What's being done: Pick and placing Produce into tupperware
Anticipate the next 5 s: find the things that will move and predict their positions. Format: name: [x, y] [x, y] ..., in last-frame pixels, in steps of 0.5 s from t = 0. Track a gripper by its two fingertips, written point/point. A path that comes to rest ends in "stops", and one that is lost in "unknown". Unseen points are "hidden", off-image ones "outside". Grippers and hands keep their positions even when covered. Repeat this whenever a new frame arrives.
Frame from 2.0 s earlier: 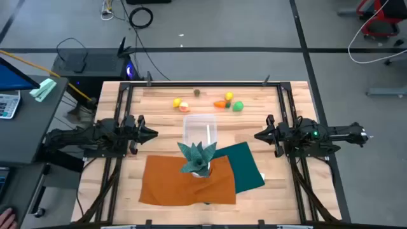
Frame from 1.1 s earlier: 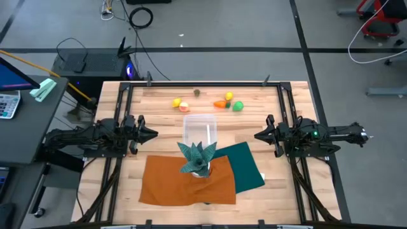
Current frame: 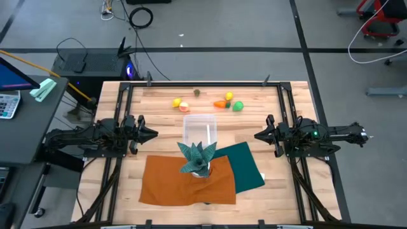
robot's left gripper: [158, 133]/[157, 135] [158, 133]/[157, 135] [158, 133]/[157, 135] [158, 133]/[157, 135] [158, 133]/[157, 135] [158, 133]/[157, 134] [158, 131]/[158, 132] [158, 131]/[158, 131] [139, 101]/[139, 102] [134, 92]/[134, 93] [141, 87]/[142, 87]
robot's right gripper: [255, 137]/[255, 137] [255, 137]/[255, 137] [255, 137]/[255, 137] [255, 137]/[255, 137] [255, 137]/[255, 137] [255, 137]/[255, 137] [255, 137]/[255, 137] [254, 134]/[254, 134] [262, 113]/[262, 113] [278, 98]/[278, 98] [266, 91]/[266, 91]

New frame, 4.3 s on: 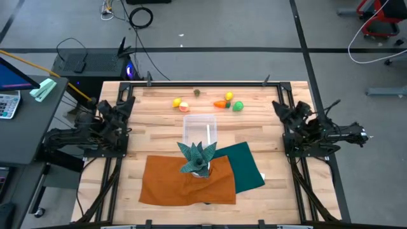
robot's left gripper: [134, 97]/[134, 97] [140, 90]/[141, 91] [147, 91]/[148, 91] [151, 84]/[152, 84] [162, 88]/[163, 88] [165, 88]/[166, 89] [167, 88]/[168, 89] [170, 92]/[173, 94] stops
robot's right gripper: [274, 101]/[274, 101] [275, 94]/[275, 94] [256, 88]/[256, 88] [242, 88]/[242, 88] [231, 101]/[231, 100] [227, 104]/[227, 104] [221, 104]/[222, 103] [226, 98]/[234, 94] [232, 100]/[245, 94] stops

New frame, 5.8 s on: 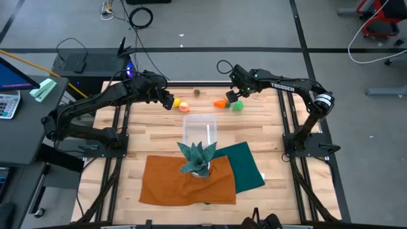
green toy lime: [238, 106] [238, 106] [238, 106] [238, 106] [238, 106] [238, 106] [238, 105] [238, 104] [236, 102] [225, 103] [208, 106]
robot's right gripper: [232, 98]/[244, 93] [231, 100]/[243, 94] [231, 105]/[243, 99] [232, 111]/[243, 105] [232, 111]/[242, 105] [232, 110]/[241, 106] [232, 110]/[240, 106] [232, 108]/[239, 104] [230, 105]/[237, 101] [220, 114]/[224, 109] [202, 112]/[204, 105]

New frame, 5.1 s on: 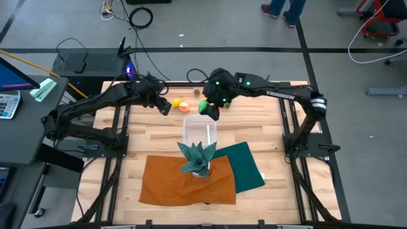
green toy lime: [204, 107] [204, 113] [204, 117] [203, 121] [204, 125] [205, 126] stops
robot's left gripper: [164, 99]/[169, 103] [157, 105]/[161, 109] stops
robot's right gripper: [201, 113]/[204, 105] [203, 120]/[205, 113] [202, 122]/[204, 115] [202, 126]/[204, 119] [203, 131]/[206, 124] [202, 132]/[204, 124] [203, 129]/[205, 121] [207, 129]/[207, 121] stops

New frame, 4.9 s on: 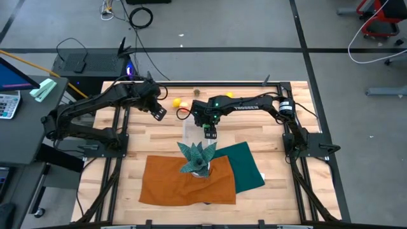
robot's right gripper: [207, 131]/[208, 122] [207, 132]/[208, 121] [209, 118]/[211, 107] [220, 99]/[228, 92] [216, 89]/[224, 85] [216, 73]/[225, 72] [220, 83]/[230, 81] [226, 91]/[236, 89] [223, 91]/[235, 89] [221, 93]/[233, 92] [224, 99]/[235, 98]

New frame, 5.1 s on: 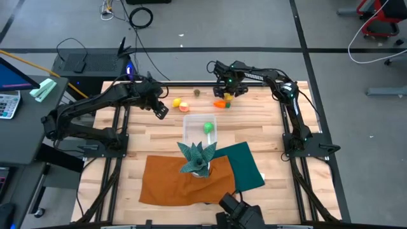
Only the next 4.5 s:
yellow toy lemon: [229, 96] [228, 96] [227, 96] [228, 90] hidden hidden [218, 118] [209, 119] [202, 122] [202, 127]
robot's left gripper: [160, 102]/[165, 106] [160, 102]/[165, 106] [160, 102]/[165, 106] [160, 102]/[165, 106] [160, 102]/[165, 106] [161, 103]/[165, 107] [157, 107]/[162, 111] [153, 110]/[158, 114] stops
robot's right gripper: [223, 98]/[233, 97] [222, 97]/[231, 96] [224, 97]/[229, 96] [224, 94]/[228, 93] [227, 92]/[232, 90] [244, 118]/[247, 113] [222, 125]/[223, 119] [212, 126]/[212, 121] [203, 126]/[203, 121] [204, 132]/[204, 127]

